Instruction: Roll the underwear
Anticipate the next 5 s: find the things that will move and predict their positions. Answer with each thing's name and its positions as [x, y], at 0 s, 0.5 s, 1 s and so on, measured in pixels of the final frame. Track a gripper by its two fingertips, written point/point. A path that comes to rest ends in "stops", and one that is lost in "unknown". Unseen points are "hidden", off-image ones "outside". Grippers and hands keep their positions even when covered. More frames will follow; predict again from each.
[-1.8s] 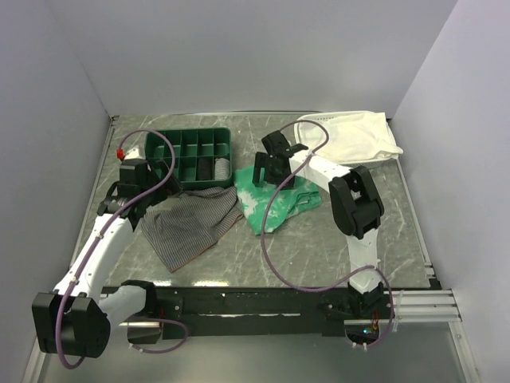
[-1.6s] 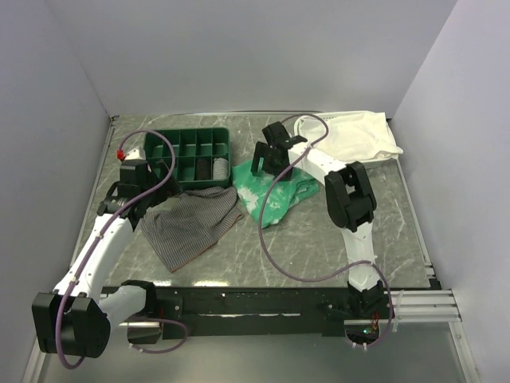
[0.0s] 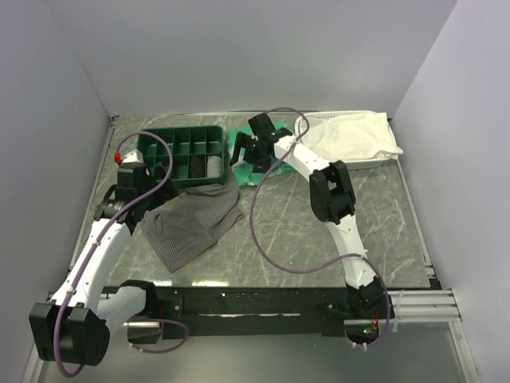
grey striped underwear: [191, 224] [191, 224] [191, 224] [191, 224] [191, 224] [191, 224] [191, 224] [191, 224] [206, 226] [243, 229] [259, 227]
robot's left gripper: [153, 201]/[177, 188] [155, 201]/[179, 189] [151, 201]/[175, 187] [150, 203]/[174, 189] [153, 209]/[176, 195] [156, 214]/[179, 199] [157, 214]/[179, 199] [157, 213]/[179, 198] [161, 216]/[183, 201] [191, 232]/[212, 222] [227, 265]/[247, 262]
robot's right gripper: [232, 165]/[252, 171] [233, 150]/[251, 156] [223, 162]/[243, 162] [226, 227]/[247, 223] [224, 231]/[241, 228] [234, 212]/[249, 212] [234, 215]/[245, 216] [235, 217]/[238, 217] [254, 223]/[254, 223] [304, 228]/[304, 228] [309, 225]/[309, 225]

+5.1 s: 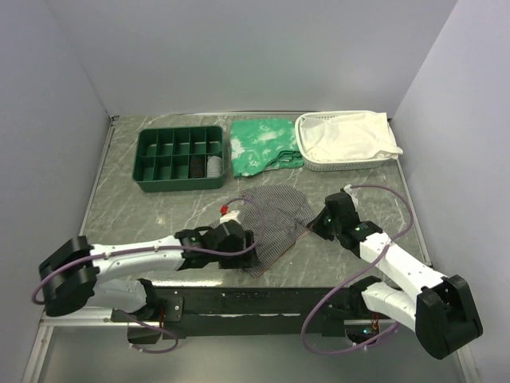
robot's left gripper: [240, 264]/[259, 263] [248, 269]/[266, 267] [245, 276]/[261, 272] [255, 274]/[262, 271] [258, 275]/[263, 272] [262, 276]/[262, 276] [239, 265]/[239, 265] [246, 274]/[257, 270] [255, 275]/[260, 273] [263, 275]/[263, 275] [243, 272]/[243, 272]
robot's right gripper: [309, 226]/[309, 226] [308, 223]/[308, 223] [309, 222]/[309, 222] [309, 223]/[309, 223] [309, 224]/[309, 224] [306, 225]/[306, 225] [299, 238]/[299, 238] [291, 244]/[291, 244] stops

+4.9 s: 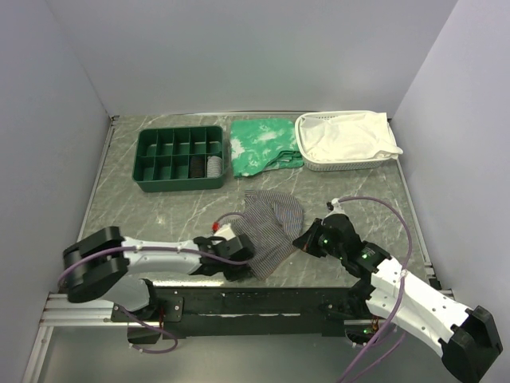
grey striped underwear: [261, 231] [261, 231] [261, 231] [262, 232] [268, 247] [266, 260] [248, 241] [242, 227] [241, 218] stops
robot's left gripper: [249, 273]/[249, 273] [236, 268]/[242, 265] [249, 273]/[257, 270] [252, 268]/[252, 268] [239, 249]/[240, 249] [227, 247]/[227, 247] [213, 217]/[213, 217] [215, 192]/[215, 192] [217, 178]/[237, 170] [204, 186]/[226, 177] [200, 217]/[216, 211]
robot's right gripper: [294, 243]/[294, 243] [290, 242]/[290, 242] [290, 242]/[290, 242] [291, 239]/[291, 239] [296, 234]/[296, 234] [307, 238]/[307, 238] [287, 220]/[287, 220] [280, 203]/[280, 203] [279, 187]/[296, 195] [264, 202]/[273, 203] [252, 232]/[252, 232]

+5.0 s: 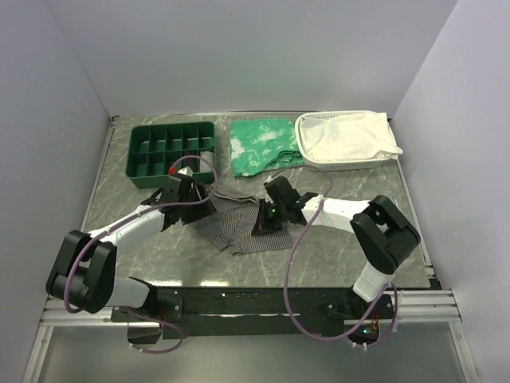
grey striped underwear: [241, 217] [242, 219] [258, 253] [258, 254] [258, 254] [259, 253] [260, 249] [262, 244] stops
robot's left gripper: [200, 217]/[216, 211] [204, 225]/[212, 221] [222, 269]/[229, 265] [217, 250]/[230, 243] [221, 241]/[232, 237] [222, 233]/[231, 229] [219, 219]/[232, 213] [213, 209]/[228, 202] [213, 197]/[228, 190] [221, 229]/[227, 226] [215, 233]/[219, 231]
robot's right gripper: [253, 233]/[253, 233] [260, 239]/[260, 239] [289, 269]/[289, 269] [283, 240]/[283, 240] [281, 232]/[281, 232] [280, 226]/[280, 226] [279, 221]/[279, 221] [285, 214]/[286, 214] [279, 208]/[281, 209] [256, 208]/[256, 208] [226, 206]/[226, 206]

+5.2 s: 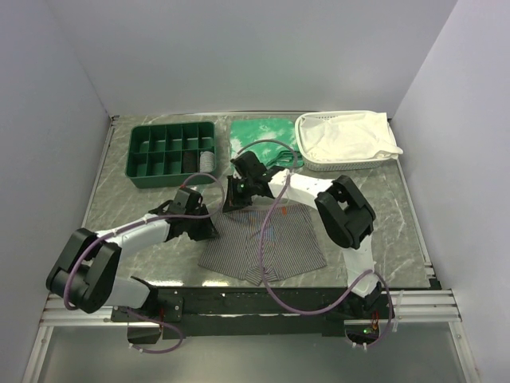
grey striped underwear: [262, 243] [262, 243] [261, 241] [255, 242] [251, 243] stops
robot's left gripper: [214, 236]/[218, 234] [216, 236]/[219, 235] [216, 237]/[218, 236] [196, 242]/[207, 236] [188, 224]/[212, 212] [193, 214]/[217, 204] [197, 211]/[221, 203] [201, 209]/[223, 201] [203, 203]/[212, 199] [202, 204]/[207, 202] [204, 211]/[211, 209]
robot's right gripper: [224, 210]/[224, 210] [226, 211]/[226, 211] [228, 203]/[228, 203] [225, 204]/[226, 204] [248, 194]/[260, 196] [263, 193]/[285, 199] [284, 201]/[306, 211] [282, 211]/[300, 219] [281, 208]/[292, 213] [277, 205]/[288, 209] [276, 205]/[287, 210]

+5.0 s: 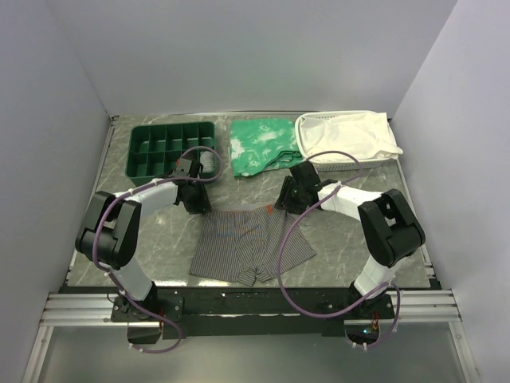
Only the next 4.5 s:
grey striped underwear: [251, 243] [249, 241] [243, 236] [243, 236] [243, 236] [243, 236] [242, 236] stops
robot's left gripper: [204, 212]/[211, 209] [208, 206]/[209, 206] [196, 205]/[201, 202] [190, 196]/[212, 187] [210, 224]/[225, 217] [208, 225]/[224, 218] [203, 237]/[218, 230] [203, 237]/[215, 229] [192, 235]/[211, 224] [198, 206]/[221, 195]
robot's right gripper: [276, 205]/[287, 210] [276, 206]/[287, 210] [279, 203]/[291, 207] [282, 204]/[295, 208] [273, 225]/[284, 228] [252, 211]/[262, 214] [232, 215]/[243, 218] [233, 207]/[244, 210] [231, 204]/[244, 206] [256, 195]/[270, 198]

